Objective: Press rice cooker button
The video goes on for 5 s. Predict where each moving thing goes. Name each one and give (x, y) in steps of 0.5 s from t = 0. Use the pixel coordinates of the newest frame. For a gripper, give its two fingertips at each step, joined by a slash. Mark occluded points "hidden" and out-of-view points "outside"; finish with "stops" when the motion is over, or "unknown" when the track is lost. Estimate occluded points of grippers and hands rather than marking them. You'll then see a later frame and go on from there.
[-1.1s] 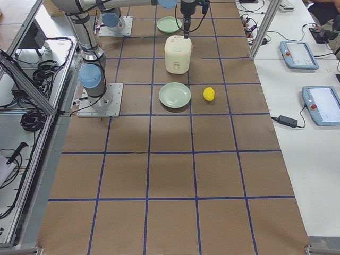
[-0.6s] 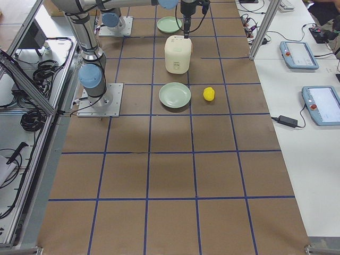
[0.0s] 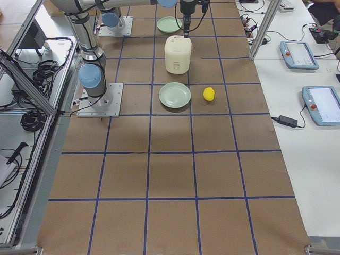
gripper: (185, 37)/(187, 37) (185, 36)/(187, 36) (184, 36)/(186, 36) (182, 38)/(184, 38) (180, 41)/(182, 41) (179, 44)/(180, 44) stops

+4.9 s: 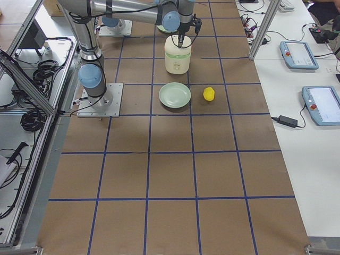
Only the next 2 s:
cream rice cooker: (178, 54) (178, 50) (178, 47) stops
gripper: (179, 47)/(181, 47) (183, 44)/(185, 44) (188, 40)/(189, 40) stops

